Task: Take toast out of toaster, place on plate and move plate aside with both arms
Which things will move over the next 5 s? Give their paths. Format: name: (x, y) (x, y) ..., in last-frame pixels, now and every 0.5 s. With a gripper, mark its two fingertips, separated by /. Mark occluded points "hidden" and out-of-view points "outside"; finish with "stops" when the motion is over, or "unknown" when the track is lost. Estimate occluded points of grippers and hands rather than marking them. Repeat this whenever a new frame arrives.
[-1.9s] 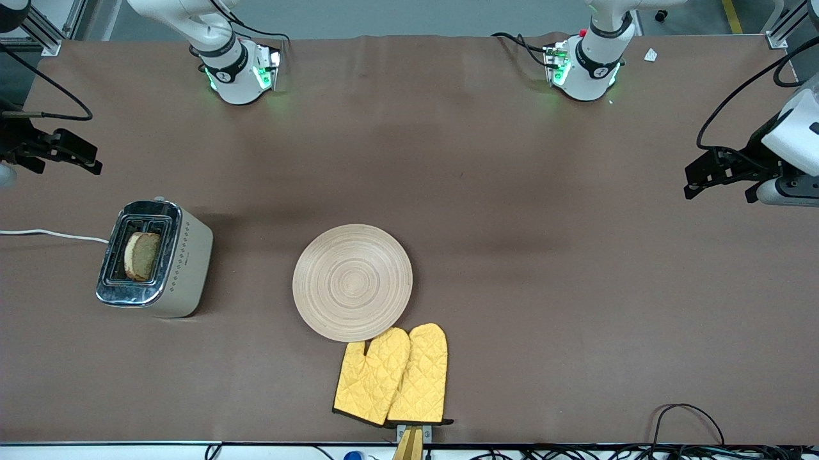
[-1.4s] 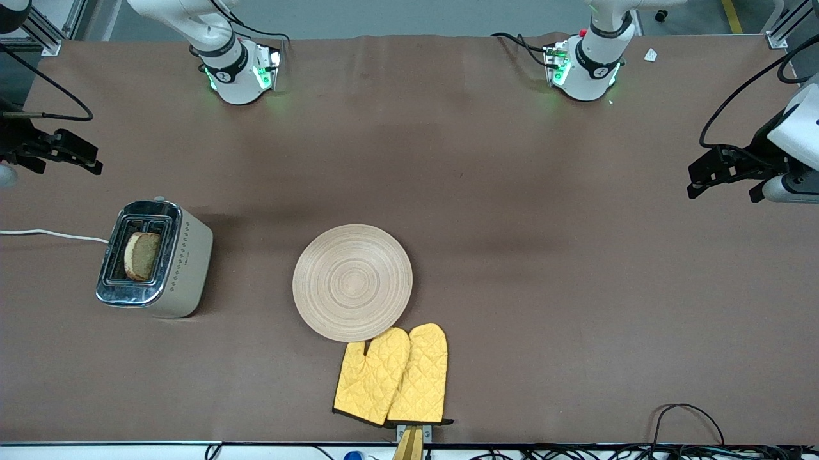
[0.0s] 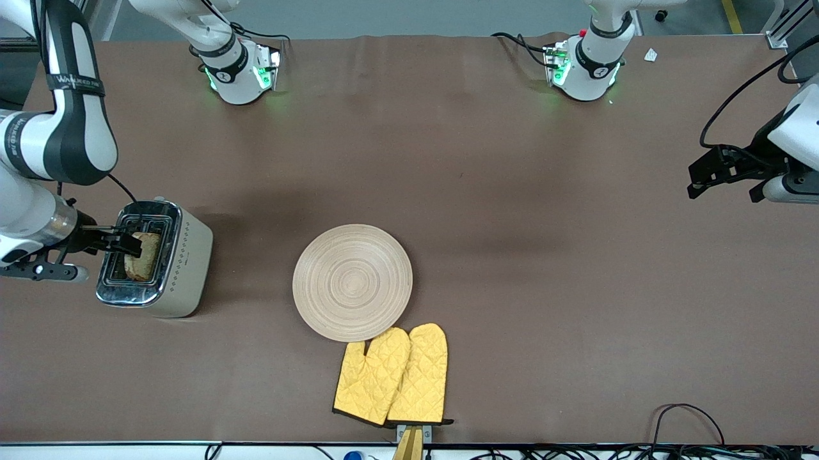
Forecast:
slice of toast: (145, 257) (145, 257) (144, 256) (143, 249) (194, 254) (245, 258) (297, 264) (348, 269) (346, 274) (337, 279) (331, 282)
robot's right gripper: (96, 251)/(136, 253) (109, 255)/(144, 257) (129, 257)/(136, 257) (109, 242)/(114, 242) (97, 217)/(102, 217) (196, 249)/(201, 249) (309, 256)/(312, 257) (340, 263)/(343, 264) (317, 274)/(320, 275) (302, 277)/(311, 279) (262, 271)/(292, 278)

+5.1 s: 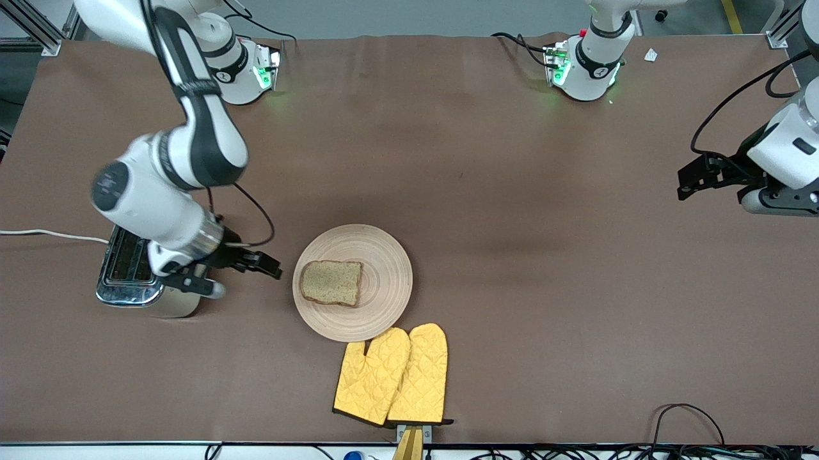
slice of toast: (331, 282) (331, 282) (331, 282) (331, 282) (331, 282) (331, 283) (330, 283) (335, 285) (384, 284) (511, 281) (545, 275)
round wooden plate: (352, 282) (352, 282) (352, 282) (352, 282) (352, 282) (352, 283) (351, 283) (356, 286) (407, 287) (535, 285) (568, 278)
robot's left gripper: (679, 195)/(734, 199) (569, 213)/(606, 220) (486, 277)/(507, 269) (425, 278)/(442, 272) (399, 275)/(419, 273) (387, 269)/(406, 270) (393, 270)/(397, 271) (397, 280)/(400, 280) (454, 287)/(456, 287) (583, 284)/(584, 284) (636, 275)/(636, 276)
robot's right gripper: (244, 269)/(276, 275) (133, 252)/(174, 254) (41, 196)/(89, 195) (36, 182)/(86, 181) (45, 185)/(97, 184) (40, 184)/(91, 185) (43, 185)/(94, 185) (34, 183)/(85, 185) (28, 180)/(80, 182) (34, 181)/(87, 182) (39, 182)/(92, 182)

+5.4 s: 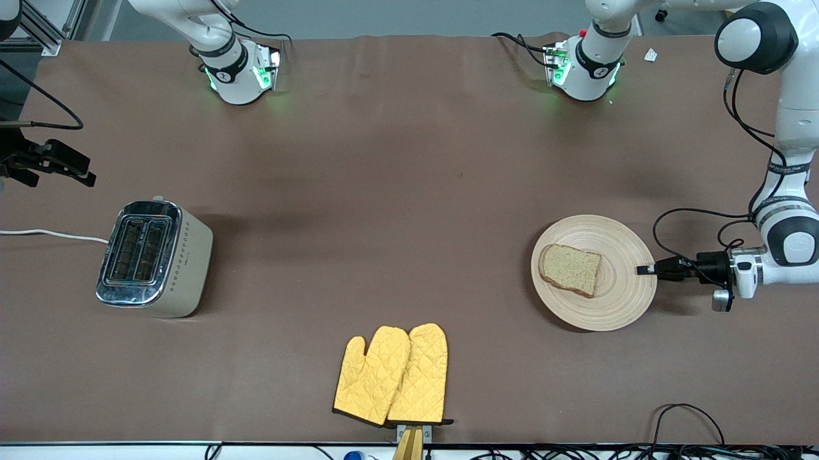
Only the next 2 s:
robot's left gripper: (638, 271)/(638, 273) (667, 267)/(674, 277) (730, 260)/(760, 278) (693, 230)/(737, 246) (660, 198)/(713, 207)

